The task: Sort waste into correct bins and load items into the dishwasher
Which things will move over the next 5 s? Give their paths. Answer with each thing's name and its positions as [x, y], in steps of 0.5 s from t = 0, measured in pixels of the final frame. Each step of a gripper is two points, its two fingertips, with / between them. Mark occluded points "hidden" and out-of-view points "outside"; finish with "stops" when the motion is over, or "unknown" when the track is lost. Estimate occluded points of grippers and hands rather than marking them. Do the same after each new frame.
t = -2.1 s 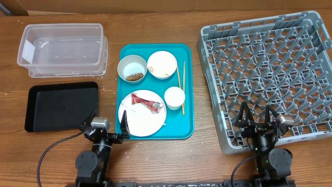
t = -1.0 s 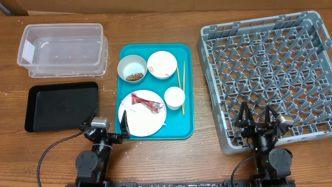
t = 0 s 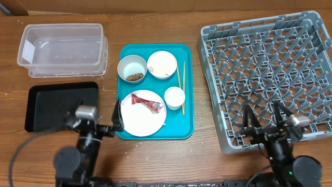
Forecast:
red wrapper: [146, 103] [146, 103] [148, 104] [147, 102] [145, 96] [128, 67] [87, 34] [91, 46] hidden [91, 46] [91, 46]
crumpled white napkin: [137, 111] [137, 111] [139, 112] [140, 109] [139, 104] [125, 77] [83, 43] [79, 53] [76, 52] stops
white cup: [174, 98] [174, 98] [174, 98] [174, 98] [174, 98] [174, 98] [174, 98] [174, 98] [174, 98] [174, 97] [175, 89]
robot's left gripper: [86, 94]/[118, 98] [106, 87]/[134, 90] [133, 106]/[146, 101] [131, 111]/[152, 99] [142, 111]/[142, 111] [114, 51]/[114, 51] [73, 45]/[89, 32] [79, 43]/[103, 32] [156, 86]/[171, 89] [163, 90]/[171, 91] [165, 97]/[166, 97]
robot's right gripper: [243, 108]/[274, 105] [240, 101]/[272, 100] [228, 102]/[257, 100] [228, 107]/[256, 104] [227, 107]/[256, 105] [227, 108]/[255, 106] [227, 107]/[256, 106] [227, 107]/[256, 106] [227, 108]/[255, 106] [226, 107]/[254, 106] [224, 103]/[252, 102]

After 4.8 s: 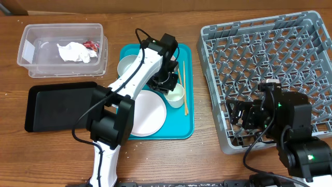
white cup: [174, 96] [177, 80] [192, 67] [200, 62] [205, 62] [207, 63] [208, 63] [210, 65] [213, 66] stops
robot's left gripper: [167, 94]/[167, 94] [169, 83]/[169, 83] [184, 64]/[184, 64] [195, 67]/[195, 67] [200, 67]/[200, 67] [202, 68]/[202, 67] [202, 78]/[207, 70] [203, 74]/[205, 72] [201, 70]/[201, 70] stops
robot's right gripper: [225, 107]/[253, 106] [213, 95]/[237, 92] [193, 84]/[206, 73] [198, 77]/[208, 63] [201, 76]/[208, 63] [202, 75]/[208, 61] [204, 75]/[209, 61] [205, 75]/[209, 63] [206, 75]/[211, 63] [204, 77]/[210, 61] [205, 73]/[210, 62]

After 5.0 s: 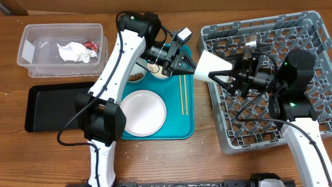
white cup: [213, 67] [228, 83] [243, 99] [250, 115] [243, 127] [239, 129] stops
robot's left gripper: [201, 70]/[201, 70] [185, 66]/[187, 63] [155, 57]/[158, 54] [136, 41]/[141, 40] [134, 42]/[141, 41] [132, 42]/[141, 41] [116, 47]/[126, 46] [134, 71]/[142, 70] [134, 70]/[144, 71] [137, 74]/[146, 79] [141, 83]/[141, 83]
robot's right gripper: [205, 73]/[210, 62] [213, 75]/[217, 65] [232, 90]/[244, 93] [247, 121]/[263, 127] [241, 125]/[258, 130] [237, 116]/[260, 124] [205, 86]/[227, 88] [201, 81]/[222, 84] [207, 90]/[230, 93] stops

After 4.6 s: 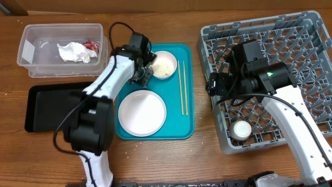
grey bowl: hidden hidden hidden [83, 82] [84, 90] [83, 91] [91, 78] [132, 98] [141, 109] stops
brown food scrap: hidden hidden hidden [78, 84] hidden [85, 123] [78, 120] hidden hidden hidden [81, 121]
robot's left gripper: [139, 78]/[146, 81] [139, 83]/[139, 83] [128, 68]/[128, 68] [101, 79]/[101, 79] [81, 86]/[81, 86] [78, 82]/[78, 82] [95, 70]/[95, 70] [147, 102]/[148, 102] [142, 88]/[158, 91] [161, 63]/[174, 73] [166, 74]/[168, 76]
robot's right gripper: [207, 92]/[230, 93] [208, 91]/[231, 93] [208, 91]/[232, 93] [208, 92]/[232, 93] [209, 93]/[232, 95] [209, 95]/[233, 96] [209, 94]/[233, 96] [210, 95]/[234, 97] stops

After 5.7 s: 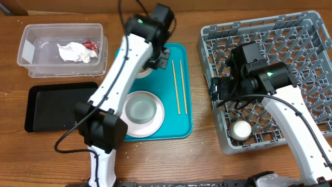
pale pink bowl: [141, 64] [106, 79] [89, 98] [82, 95] [86, 85] [111, 69] [136, 54] [141, 66] [145, 76] [146, 76] [149, 77]
white rice: [140, 68] [102, 83] [84, 104] [79, 107] [77, 107] [76, 105] stops
robot's left gripper: [153, 66]/[153, 66] [119, 75]/[119, 75] [93, 93]/[93, 93] [74, 82]/[74, 82] [60, 84]/[60, 84] [65, 83]/[64, 83] [152, 55]/[152, 55] [156, 78]/[161, 79] [122, 53]/[148, 50] [77, 51]/[102, 38] [77, 50]/[101, 38]
robot's right gripper: [211, 97]/[236, 98] [210, 95]/[236, 95] [210, 95]/[236, 96] [210, 95]/[236, 96] [211, 97]/[236, 98] [211, 97]/[236, 98] [209, 92]/[234, 92] [208, 88]/[233, 89] [188, 66]/[210, 68] [156, 82]/[169, 82] [163, 83]/[166, 83]

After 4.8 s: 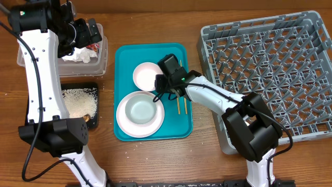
grey bowl: [141, 109] [140, 110] [140, 110] [140, 110] [140, 110] [140, 110] [140, 110] [140, 110] [142, 109] [149, 105] [157, 100]
pale pink bowl: [148, 76] [150, 79] [187, 42] [237, 21] [240, 31] [232, 36] [225, 45] [221, 54] stops
robot's right gripper: [159, 84]/[167, 84] [167, 82]/[167, 82] [217, 45]/[217, 45] [252, 30]/[253, 30] [248, 35]/[248, 35] [245, 40]/[245, 40] [228, 48]/[239, 42] [204, 50]/[224, 40] [156, 87]/[174, 81] [152, 107]/[161, 106] [160, 113]/[160, 113]

